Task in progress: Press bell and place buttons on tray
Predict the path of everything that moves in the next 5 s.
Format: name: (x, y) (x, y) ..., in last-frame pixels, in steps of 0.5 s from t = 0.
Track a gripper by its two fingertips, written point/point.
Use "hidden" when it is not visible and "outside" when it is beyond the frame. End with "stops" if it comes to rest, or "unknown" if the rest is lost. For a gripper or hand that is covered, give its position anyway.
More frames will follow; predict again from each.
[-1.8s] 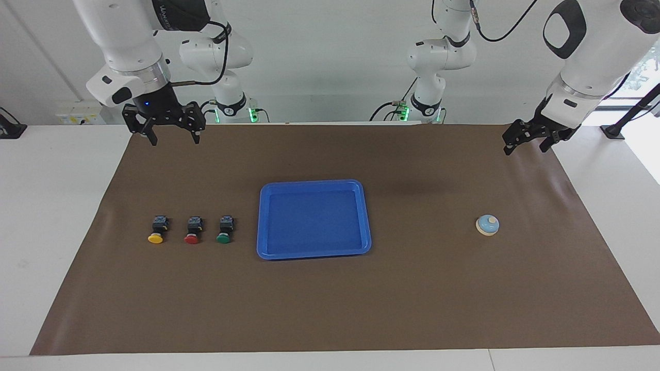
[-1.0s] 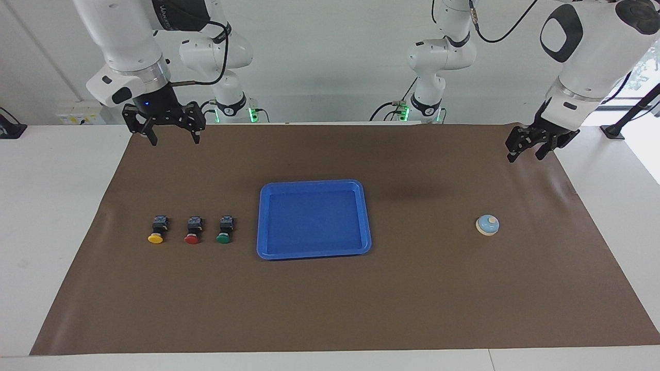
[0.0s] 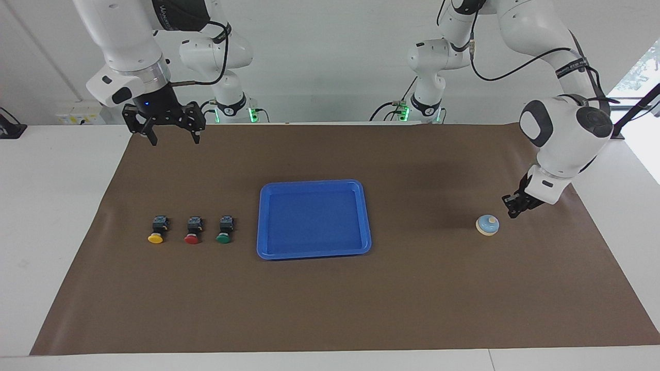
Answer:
robot's left gripper: (516, 214)/(516, 214) (507, 224)/(507, 224) (500, 223)/(500, 223) (501, 211)/(517, 209) (506, 163)/(538, 160) (508, 153)/(541, 150) (507, 151)/(539, 148) (507, 145)/(541, 142) stops
robot's right gripper: (156, 142)/(195, 140) (156, 142)/(195, 140) (156, 142)/(195, 140) (156, 142)/(195, 140) (156, 142)/(195, 140) (156, 142)/(195, 140) (155, 142)/(195, 141) (137, 140)/(175, 141) (135, 142)/(171, 142) (118, 172)/(152, 174) (129, 205)/(159, 208)

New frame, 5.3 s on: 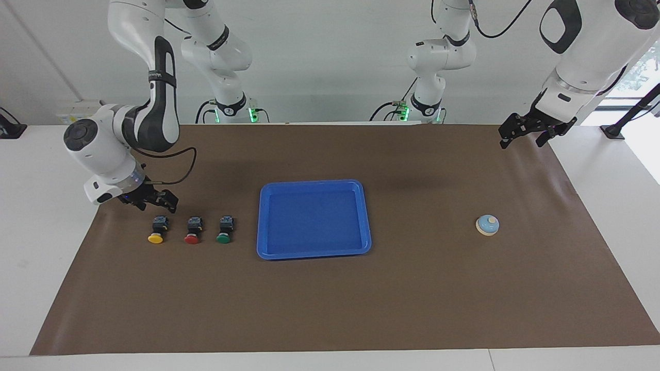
yellow push button: (158, 229) (158, 229) (158, 229) (160, 230) (179, 227) (285, 214) (288, 213) (280, 214) stops
robot's right gripper: (143, 208)/(172, 211) (145, 221)/(174, 220) (147, 224)/(174, 222) (154, 228)/(167, 227) (176, 224)/(189, 224) (280, 210)/(293, 212) (280, 213)/(292, 212) (273, 213)/(285, 211) (243, 206)/(272, 204) (173, 216)/(204, 213) (178, 219)/(207, 217)

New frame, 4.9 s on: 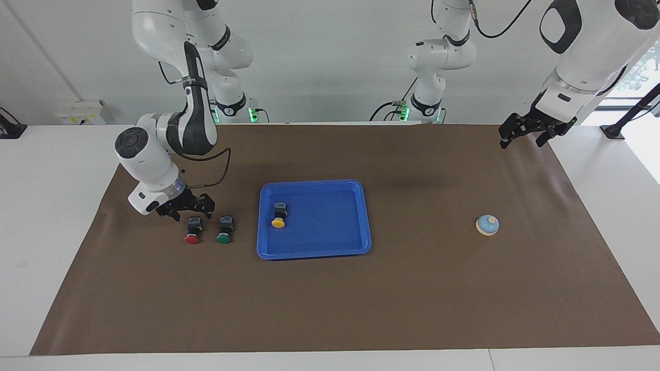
red push button: (193, 230) (193, 230) (193, 231) (216, 225) (290, 217) (305, 225) stops
robot's right gripper: (179, 219)/(208, 216) (179, 226)/(206, 225) (189, 229)/(201, 228) (211, 221)/(224, 220) (282, 214)/(295, 212) (299, 223)/(311, 222) (293, 223)/(315, 222) (236, 226)/(267, 225) (205, 228)/(234, 227) (205, 225)/(234, 225) (211, 229)/(233, 229)

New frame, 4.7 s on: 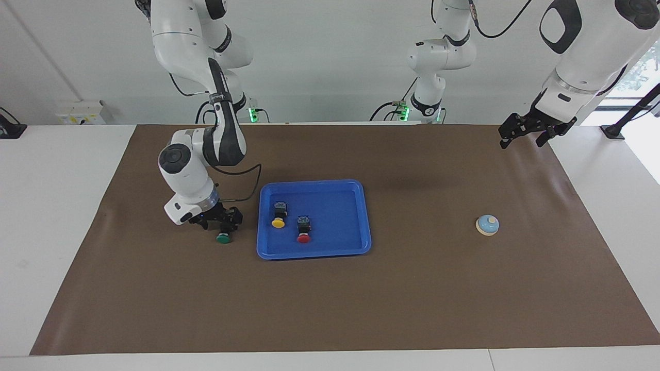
green push button: (225, 230) (222, 230) (233, 226) (270, 215) (303, 208) (326, 210) stops
robot's right gripper: (207, 227)/(235, 228) (213, 229)/(231, 230) (217, 230)/(229, 230) (246, 219)/(259, 219) (306, 207)/(318, 208) (322, 210)/(334, 211) (317, 213)/(332, 214) (306, 207)/(334, 210) (263, 190)/(296, 192) (192, 156)/(228, 155) (162, 142)/(199, 141)

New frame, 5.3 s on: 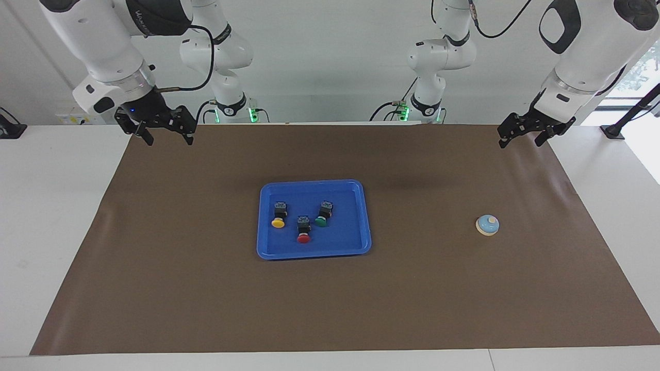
robot's left gripper: (506, 144)/(539, 141) (509, 149)/(534, 147) (514, 180)/(514, 180) (504, 216)/(505, 216) (498, 222)/(498, 222) (501, 219)/(502, 219) (505, 183)/(528, 180) (506, 156)/(536, 152) (507, 148)/(540, 145) (504, 142)/(536, 140) (495, 141)/(527, 137)

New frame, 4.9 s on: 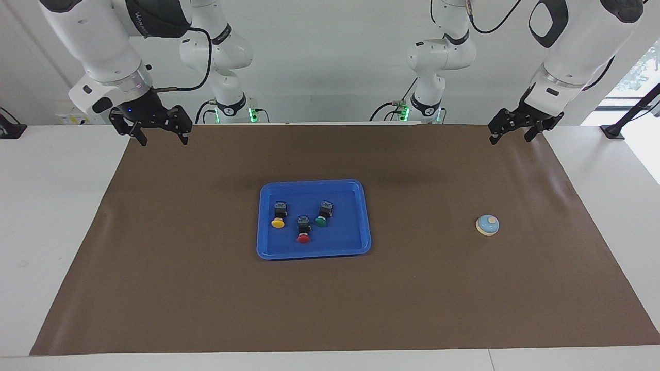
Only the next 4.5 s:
robot's right gripper: (146, 142)/(184, 141) (146, 142)/(184, 141) (146, 142)/(184, 141) (146, 142)/(184, 141) (146, 142)/(184, 141) (146, 142)/(184, 141) (146, 142)/(184, 141) (146, 142)/(184, 141) (145, 142)/(183, 141) (122, 140)/(159, 141)

